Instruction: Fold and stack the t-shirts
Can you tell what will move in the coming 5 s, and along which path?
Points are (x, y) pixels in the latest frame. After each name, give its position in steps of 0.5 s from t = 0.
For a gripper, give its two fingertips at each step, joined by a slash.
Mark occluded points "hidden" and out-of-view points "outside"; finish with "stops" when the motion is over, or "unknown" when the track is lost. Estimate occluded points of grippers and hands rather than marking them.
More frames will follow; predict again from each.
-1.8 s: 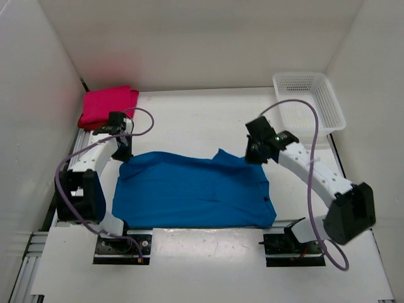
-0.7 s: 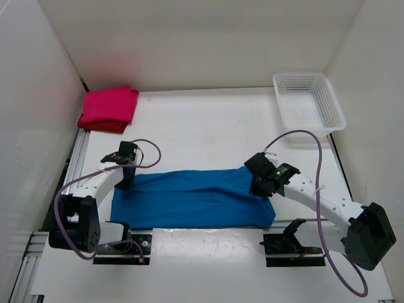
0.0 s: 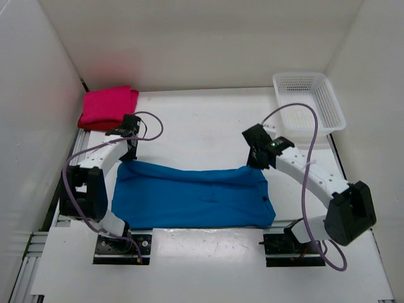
robot's left gripper: (123, 160)/(124, 160) (123, 167)/(124, 167) (112, 184)/(129, 184) (114, 190)/(127, 191) (117, 195)/(121, 195) (118, 168)/(118, 168) (119, 171)/(128, 173) (123, 199)/(132, 202) (126, 197)/(132, 199) (126, 199)/(128, 199) (128, 193)/(128, 193)
robot's right gripper: (254, 165)/(254, 165) (253, 166)/(253, 166) (249, 179)/(249, 179) (250, 181)/(250, 181) (249, 180)/(249, 180) (253, 155)/(253, 155) (255, 151)/(255, 151) (251, 154)/(251, 154) stops

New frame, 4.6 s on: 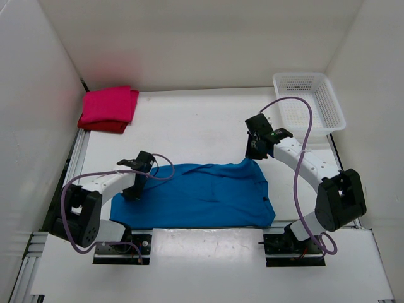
robot's left gripper: (127, 198)/(127, 198) (126, 187)/(126, 187) (118, 166)/(118, 166) (107, 185)/(107, 185) (108, 195)/(108, 195) (100, 192)/(112, 197) (192, 148)/(200, 153) (223, 175)/(228, 179) (223, 177)/(227, 181) (224, 181)/(225, 182) (225, 182)/(225, 182)
robot's right gripper: (250, 157)/(250, 157) (250, 155)/(250, 155) (252, 149)/(252, 149) (251, 168)/(251, 168) (251, 180)/(251, 180) (250, 194)/(252, 194) (248, 194)/(255, 196) (251, 194)/(259, 197) stops

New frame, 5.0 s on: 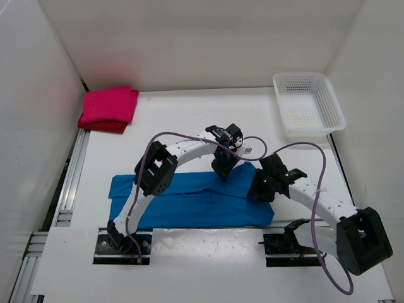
robot's left gripper: (225, 182)/(225, 182) (225, 182)/(225, 182) (226, 182)/(226, 182) (224, 181)/(226, 182) (224, 181)/(227, 183) (226, 180)/(229, 182) (225, 180)/(227, 181) (223, 182)/(225, 183) (225, 185)/(225, 185) (224, 184)/(224, 184) (219, 191)/(219, 191)

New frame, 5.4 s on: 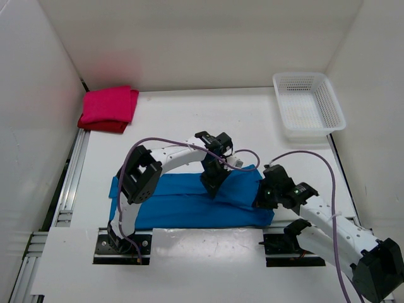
robot's left gripper: (214, 198)/(214, 198) (213, 203)/(213, 203) (213, 203)/(215, 205) (224, 197)/(228, 204) (222, 201)/(226, 211) (219, 204)/(221, 208) (218, 204)/(219, 206) (223, 203)/(225, 208) (223, 204)/(225, 210) (221, 203)/(221, 205) (218, 205)/(218, 205)
robot's right gripper: (253, 205)/(253, 205) (252, 204)/(256, 205) (251, 196)/(251, 196) (265, 192)/(267, 193) (269, 194)/(271, 195) stops

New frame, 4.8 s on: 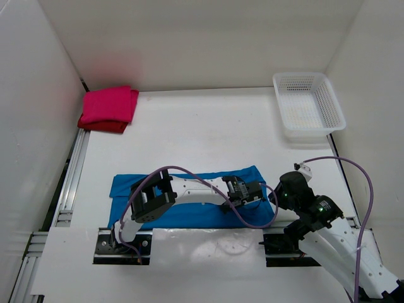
blue t-shirt: (193, 200) (193, 200) (193, 200) (193, 201) (191, 193) (187, 171) (185, 165) (188, 159) (192, 151) (195, 148) (196, 148)
robot's left gripper: (220, 204)/(220, 204) (213, 210)/(213, 210) (204, 191)/(214, 210) (118, 171)/(138, 173) (106, 179)/(122, 176) (111, 178)/(111, 178) (101, 180)/(116, 177) (101, 180)/(116, 176) (99, 178)/(116, 173) (121, 170)/(137, 168) (118, 169)/(135, 167)
robot's right gripper: (270, 195)/(272, 196) (269, 196)/(271, 197) (257, 184)/(271, 190) (247, 168)/(262, 172) (251, 171)/(254, 171) (239, 126)/(239, 126) (237, 115)/(249, 120) (250, 154)/(260, 163) (246, 125)/(246, 125) (239, 103)/(250, 115) (205, 182)/(222, 186)

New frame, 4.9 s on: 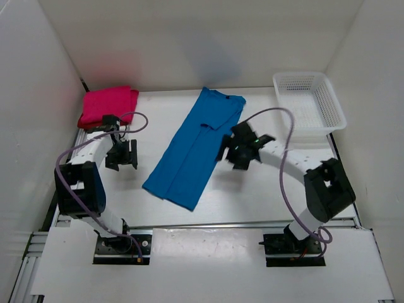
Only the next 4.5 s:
blue t-shirt: (196, 148) (196, 148) (198, 148) (201, 149) (202, 149) (202, 149) (207, 152) (210, 156) stops
robot's left gripper: (120, 169)/(136, 167) (115, 167)/(132, 165) (114, 171)/(131, 169) (112, 172)/(130, 170) (120, 174)/(138, 174) (127, 175)/(145, 177) (149, 182)/(164, 191) (169, 197)/(180, 210) (170, 196)/(182, 204) (169, 198)/(178, 201)
robot's right gripper: (216, 160)/(233, 167) (191, 198)/(205, 203) (179, 210)/(192, 216) (187, 205)/(199, 213) (203, 207)/(214, 215) (205, 207)/(206, 208) (216, 211)/(216, 211) (230, 218)/(230, 218) (235, 217)/(239, 218) (237, 213)/(246, 216)

